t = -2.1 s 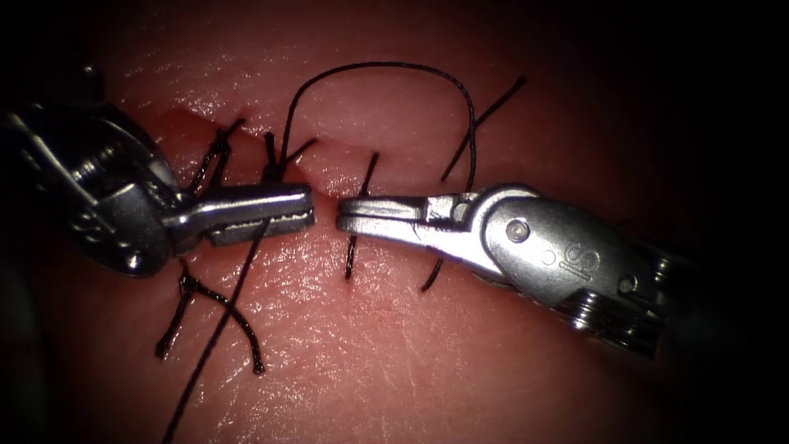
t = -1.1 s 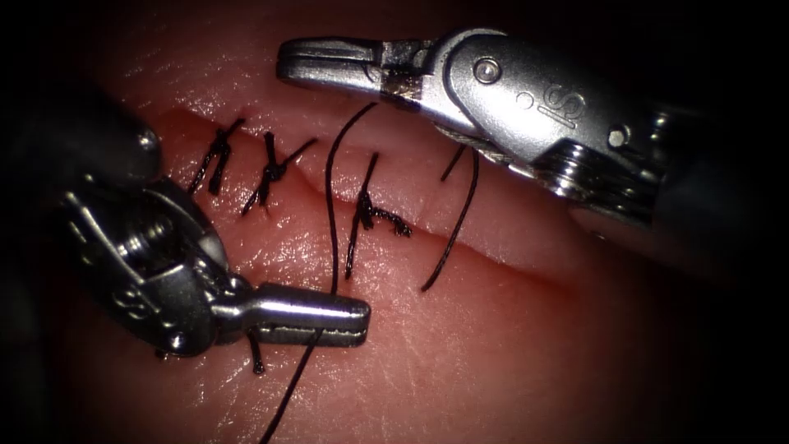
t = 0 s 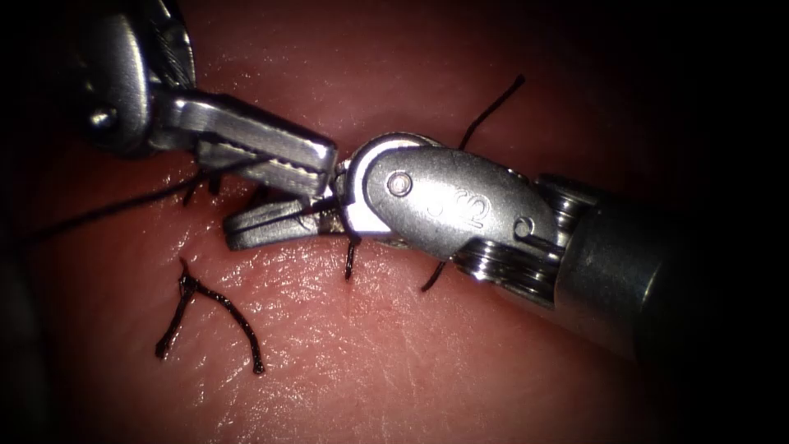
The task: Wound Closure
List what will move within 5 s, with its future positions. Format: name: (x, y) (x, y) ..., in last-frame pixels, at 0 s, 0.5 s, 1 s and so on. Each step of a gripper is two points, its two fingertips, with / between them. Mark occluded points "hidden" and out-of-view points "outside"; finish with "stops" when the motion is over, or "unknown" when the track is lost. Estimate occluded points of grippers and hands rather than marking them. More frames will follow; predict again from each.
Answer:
black suture thread: (318, 206) (311, 203) (333, 203) (330, 187) (364, 222) (357, 234) (330, 203) (330, 207) (333, 215) (339, 228) (361, 240)
left gripper: (334, 153)/(324, 187) (301, 67)/(293, 94) (307, 102)/(301, 123) (314, 173)/(307, 192) (378, 265)/(371, 289) (391, 236)/(383, 261) (404, 142)/(396, 169) (407, 128)/(400, 151) (408, 138)/(401, 160) (404, 185)/(397, 207) (405, 219)/(399, 238)
right gripper: (226, 223)/(229, 242) (202, 302)/(208, 322) (217, 196)/(263, 328) (290, 96)/(308, 231) (353, 51)/(335, 158) (343, 112)/(335, 211) (314, 187)/(316, 291) (316, 211)/(322, 319) (341, 196)/(343, 305) (401, 126)/(388, 229) (391, 129)/(374, 224)

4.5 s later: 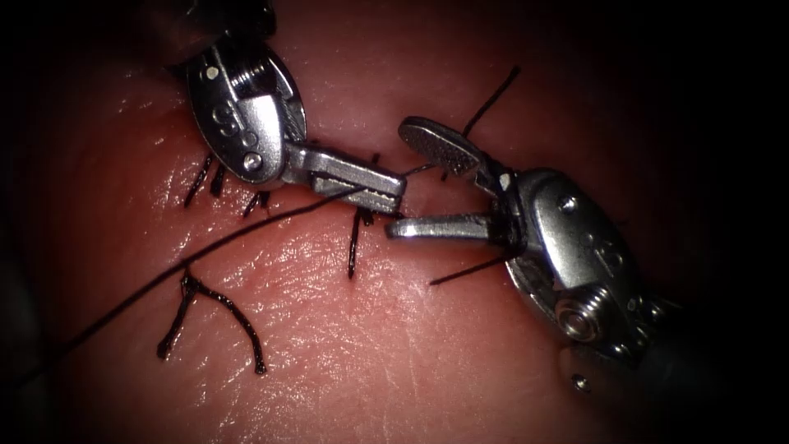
black suture thread: (339, 228) (361, 240) (382, 253) (382, 249) (385, 249) (362, 232) (340, 215) (335, 212) (336, 203) (339, 178) (337, 176)
left gripper: (404, 185)/(397, 207) (405, 219)/(399, 238) (406, 253)/(401, 269) (387, 298)/(374, 353) (381, 321)/(375, 340) (335, 222)/(322, 366) (285, 209)/(287, 320) (269, 243)/(268, 267) (269, 208)/(276, 268) (218, 123)/(251, 313) (207, 124)/(241, 306)
right gripper: (401, 126)/(388, 229) (391, 129)/(374, 224) (381, 132)/(360, 220) (419, 107)/(397, 186) (418, 109)/(394, 186) (418, 109)/(394, 186) (420, 109)/(396, 186) (420, 109)/(395, 187) stops

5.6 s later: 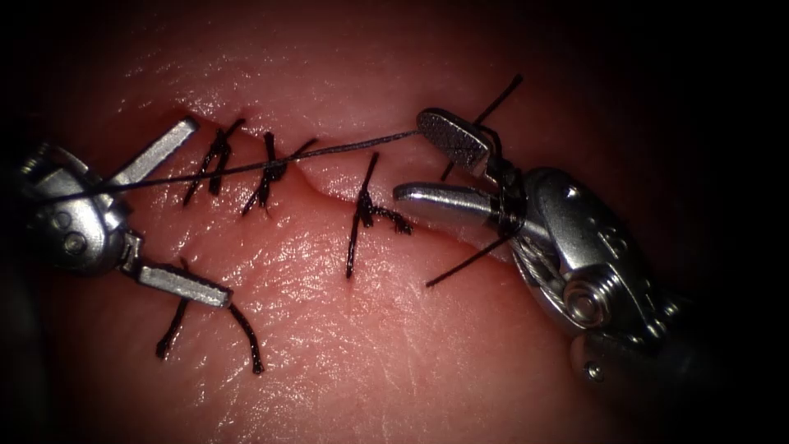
black suture thread: (335, 173) (335, 179) (335, 183) (335, 183) (335, 184) (339, 191) (385, 247) (392, 253) (396, 253) (401, 258) (405, 262)
left gripper: (194, 125)/(229, 298) (218, 150)/(238, 244) (212, 178)/(222, 217) (207, 179)/(217, 221) (202, 181)/(212, 225) (212, 210)/(215, 229) (362, 349)/(355, 371) (377, 344)/(369, 365) (380, 331)/(374, 351) (388, 341)/(381, 362) (395, 337)/(387, 359)
right gripper: (419, 116)/(394, 194) (419, 116)/(394, 194) (419, 116)/(394, 194) (419, 116)/(394, 194) (419, 116)/(394, 194) (418, 121)/(393, 199) (418, 125)/(392, 206) (413, 147)/(390, 231) (418, 151)/(389, 238) (444, 127)/(393, 201) (482, 142)/(422, 190)

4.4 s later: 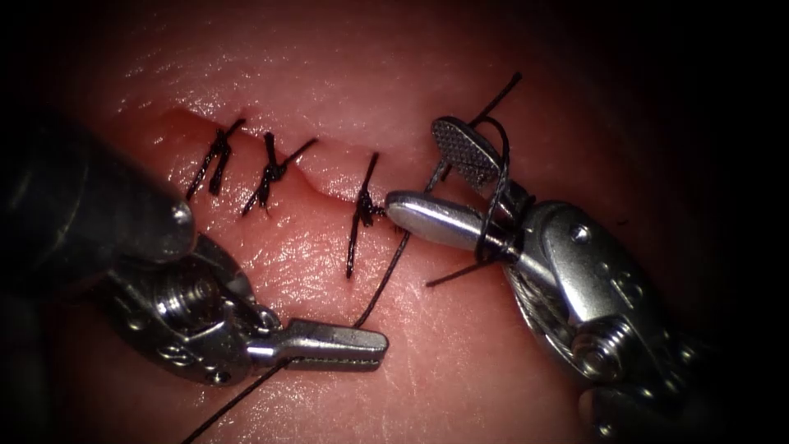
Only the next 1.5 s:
black suture thread: (401, 257) (404, 261) (401, 262) (374, 247)
left gripper: (387, 342)/(380, 363) (394, 338)/(386, 360) (402, 322)/(393, 346) (412, 262)/(405, 286)
right gripper: (436, 125)/(387, 203) (474, 139)/(416, 192) (505, 144)/(440, 174) (508, 109)/(444, 133)

